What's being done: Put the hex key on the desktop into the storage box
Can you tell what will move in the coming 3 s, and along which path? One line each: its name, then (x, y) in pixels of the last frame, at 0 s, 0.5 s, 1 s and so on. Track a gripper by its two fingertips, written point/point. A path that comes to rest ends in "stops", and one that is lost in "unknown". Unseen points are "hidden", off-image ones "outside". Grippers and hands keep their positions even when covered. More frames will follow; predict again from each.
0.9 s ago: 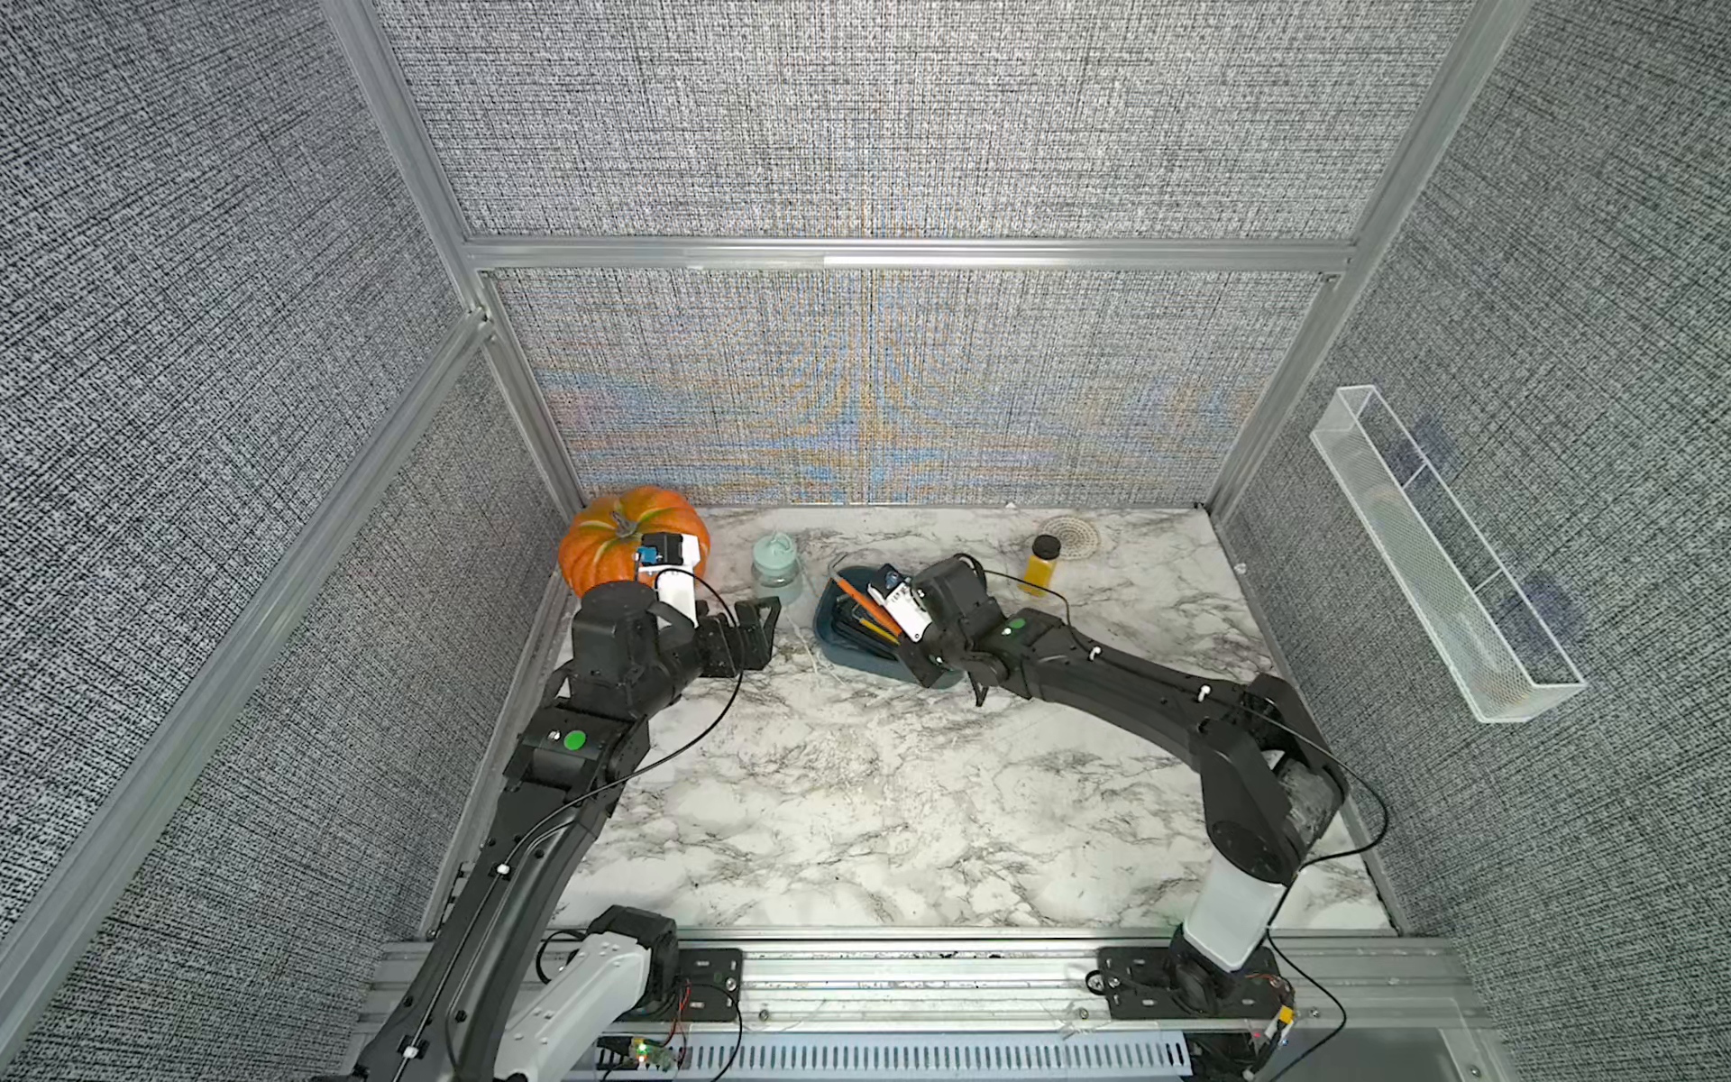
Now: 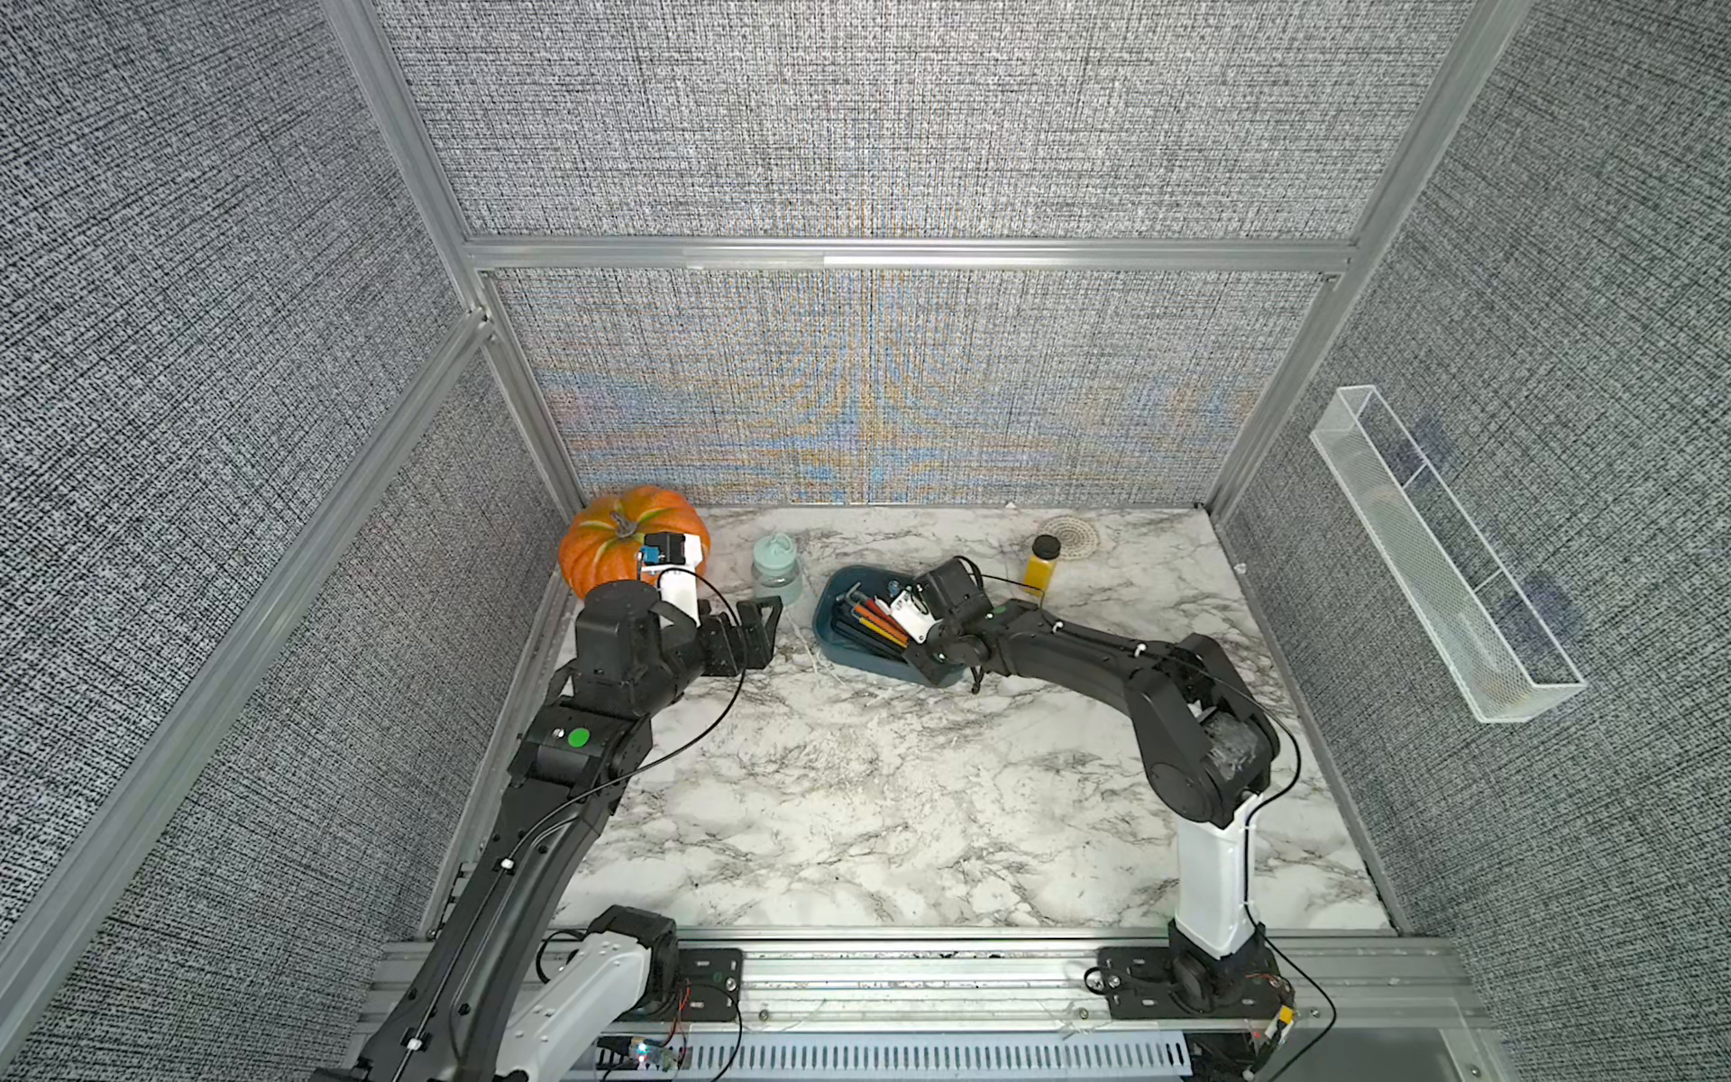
left gripper: (779, 601)/(771, 655) (767, 592)/(766, 646) (689, 614)/(737, 636) (599, 649)/(703, 632) (600, 652)/(695, 636) stops
right gripper: (898, 646)/(906, 636) (908, 633)/(927, 613) (990, 607)/(1004, 614) (1109, 602)/(1105, 645) (1114, 636)/(1108, 679) (1102, 650)/(1095, 699) (1101, 652)/(1093, 703)

